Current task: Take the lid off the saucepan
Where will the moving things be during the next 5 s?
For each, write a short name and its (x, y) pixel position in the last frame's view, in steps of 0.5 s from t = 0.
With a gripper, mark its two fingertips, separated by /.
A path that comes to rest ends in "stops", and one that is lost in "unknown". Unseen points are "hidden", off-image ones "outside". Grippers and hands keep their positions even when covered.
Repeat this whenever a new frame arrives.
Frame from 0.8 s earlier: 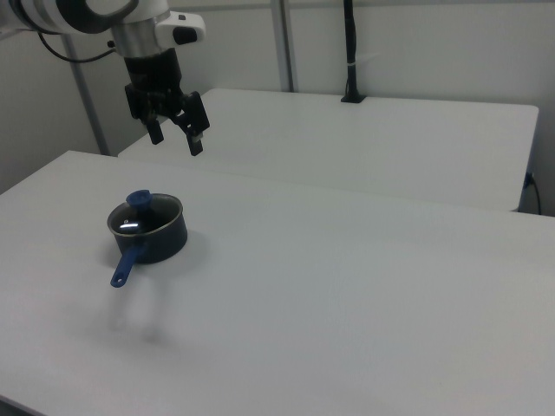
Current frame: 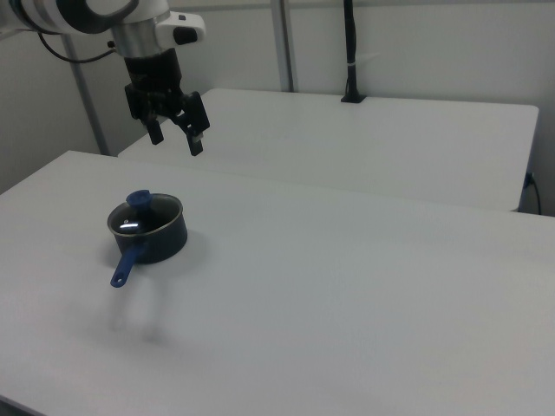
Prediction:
glass lid with blue knob: (145, 213) (145, 213) (145, 213) (145, 213) (145, 213) (145, 213) (145, 213) (145, 213) (147, 208) (151, 201) (178, 232)
gripper: (197, 154)/(162, 144) (202, 156)/(163, 147) (193, 158)/(155, 152) (157, 182)/(128, 172) (150, 203)/(129, 190) (151, 209)/(132, 196) (151, 202)/(134, 187) (156, 210)/(138, 196) (149, 210)/(136, 200) (149, 198)/(134, 191) (194, 207)/(170, 201)

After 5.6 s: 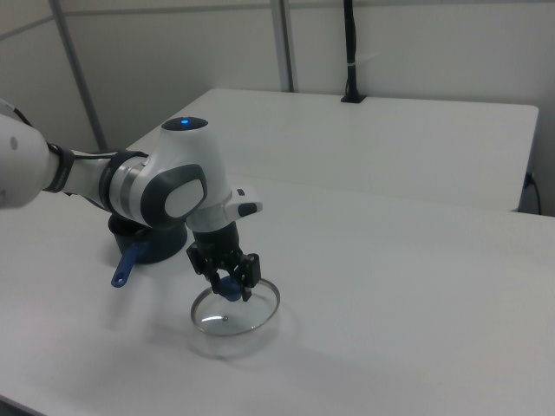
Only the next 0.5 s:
gripper: (248, 299)/(221, 293) (247, 314)/(220, 307)

